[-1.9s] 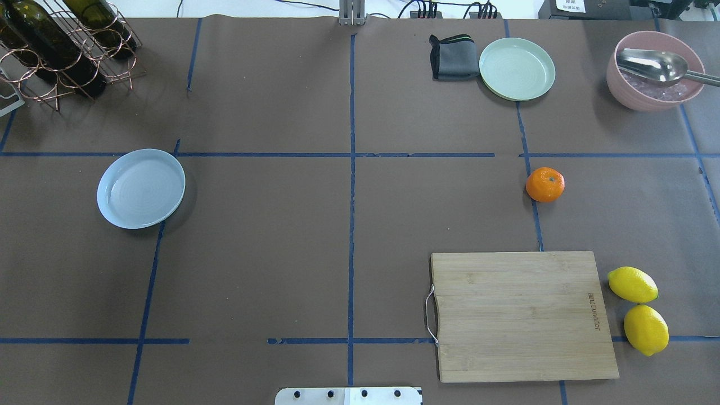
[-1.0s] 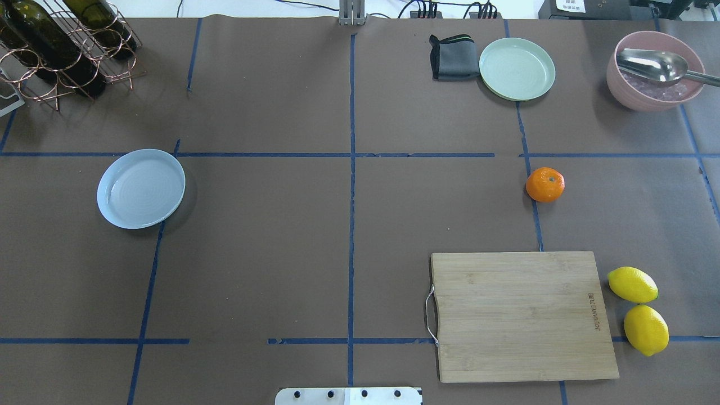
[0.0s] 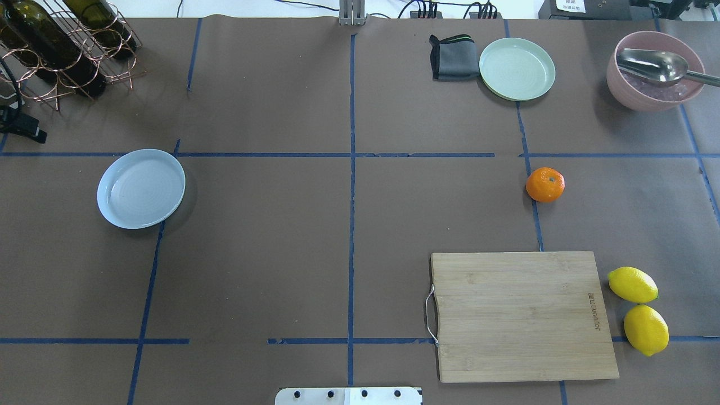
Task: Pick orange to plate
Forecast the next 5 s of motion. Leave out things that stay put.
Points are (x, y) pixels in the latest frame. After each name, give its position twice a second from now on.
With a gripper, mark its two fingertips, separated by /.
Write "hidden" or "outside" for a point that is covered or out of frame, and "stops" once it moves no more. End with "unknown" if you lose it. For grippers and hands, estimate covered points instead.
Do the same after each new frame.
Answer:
light blue plate: (141, 188) (141, 188) (141, 188) (141, 188) (141, 188) (143, 187) (152, 178) (176, 133) (272, 144) (307, 163) (341, 183)
robot's left gripper: outside/(39, 138) (50, 169)/(93, 167) (73, 187)/(112, 183) (81, 194)/(116, 190) (86, 194)/(116, 192) (103, 193)/(106, 193) (102, 188)/(103, 188) (130, 142)/(131, 142) (239, 161)/(240, 160) (301, 189)/(302, 188) (315, 205)/(316, 203)
robot's right gripper: outside outside outside outside outside outside outside (707, 121)/outside (650, 114)/(692, 119) (607, 111)/(649, 118) (593, 112)/(635, 120)

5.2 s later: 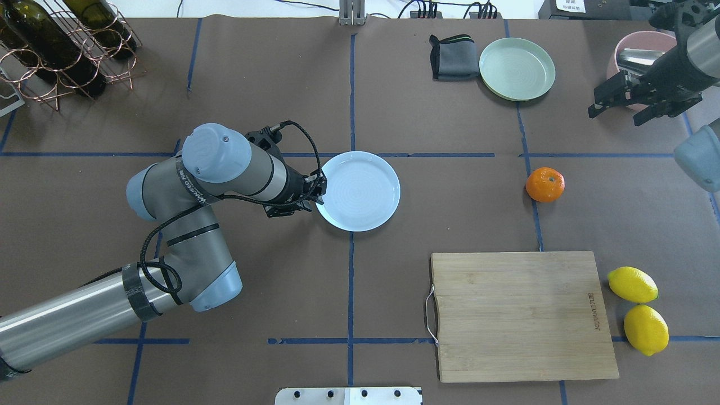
orange: (544, 185) (544, 185) (544, 185) (544, 185) (544, 185) (544, 185) (537, 176) (509, 165) (441, 166) (380, 173) (361, 176)
robot's left gripper: (311, 207)/(319, 202) (280, 186)/(313, 165) (256, 170)/(291, 147) (246, 164)/(281, 141) (238, 167)/(274, 145) (237, 168)/(273, 146) (228, 166)/(263, 143) (168, 146)/(209, 131) (85, 131)/(132, 133) (44, 143)/(90, 155) outside/(37, 148)
robot's right gripper: (590, 114)/(633, 121) (562, 133)/(605, 137) (534, 169)/(576, 167) (532, 182)/(573, 179) (528, 190)/(569, 186) (524, 189)/(564, 185) (519, 176)/(551, 174) (485, 155)/(518, 153) (422, 166)/(455, 164) (363, 174)/(396, 171) (341, 181)/(372, 177)

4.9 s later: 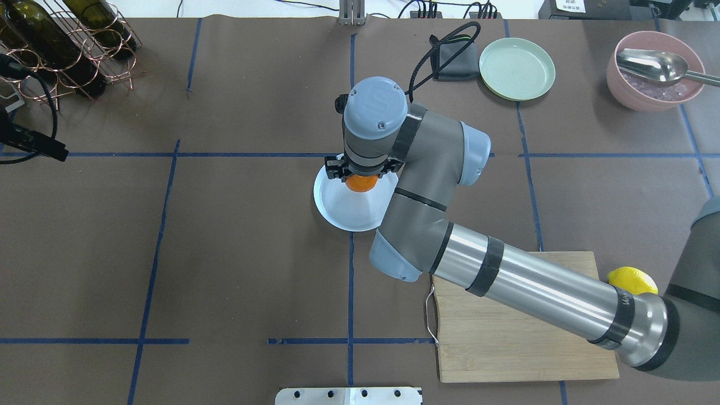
robot's left gripper: outside/(44, 150) outside/(20, 144) outside/(5, 137) outside outside outside outside stops
robot's right gripper: (341, 180)/(373, 176) (341, 186)/(374, 182) (339, 171)/(381, 168) (417, 142)/(463, 135) (545, 127)/(589, 116) (667, 132)/(708, 120) outside outside outside stops

